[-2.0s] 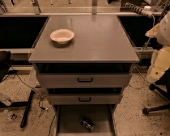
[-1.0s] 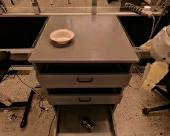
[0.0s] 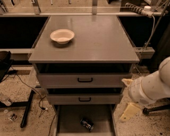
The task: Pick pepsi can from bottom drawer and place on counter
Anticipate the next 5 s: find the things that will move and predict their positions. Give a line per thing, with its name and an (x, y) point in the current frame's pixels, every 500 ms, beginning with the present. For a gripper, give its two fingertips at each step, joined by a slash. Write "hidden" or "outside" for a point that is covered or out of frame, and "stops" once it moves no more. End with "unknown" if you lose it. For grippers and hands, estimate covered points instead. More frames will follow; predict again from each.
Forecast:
robot gripper: (122, 80)/(121, 121) (119, 86)/(115, 125) (114, 93)/(110, 129) (108, 102)/(106, 134) (106, 103)/(103, 134) (106, 102)/(101, 132) (107, 101)/(101, 129) (106, 102)/(100, 129) (106, 104)/(99, 130) (104, 107)/(99, 132) (102, 110)/(97, 134)

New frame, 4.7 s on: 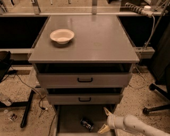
blue pepsi can: (87, 124) (87, 124) (87, 124) (87, 124) (87, 124) (87, 124) (87, 124) (87, 124) (87, 124) (88, 124) (92, 121)
robot gripper: (104, 108)/(98, 133) (101, 111)/(96, 135) (97, 117)/(93, 135) (95, 119)/(91, 135) (93, 118)/(89, 135) (93, 117)/(88, 135) (94, 116)/(86, 135) (91, 119)/(86, 133) (90, 120)/(86, 130) (92, 121)/(88, 130) (95, 118)/(92, 128)

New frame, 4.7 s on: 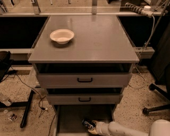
blue pepsi can: (89, 124) (94, 120) (99, 116) (104, 110) (107, 106) (110, 101) (117, 91) (123, 81) (125, 74) (123, 70) (118, 56)
robot gripper: (92, 121)/(88, 130) (97, 116)/(94, 127) (101, 112)/(99, 123) (106, 105)/(104, 117) (109, 101)/(108, 113) (113, 96)/(111, 110) (119, 85)/(118, 100) (125, 73)/(125, 91) (126, 65)/(129, 84) (125, 61)/(127, 80) (120, 49)/(121, 66)

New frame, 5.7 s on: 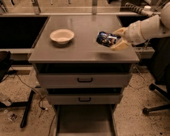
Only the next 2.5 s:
blue pepsi can: (109, 39) (105, 37) (104, 36) stops
robot gripper: (112, 33)/(110, 49) (109, 33)/(105, 46) (109, 33)/(102, 44) stops

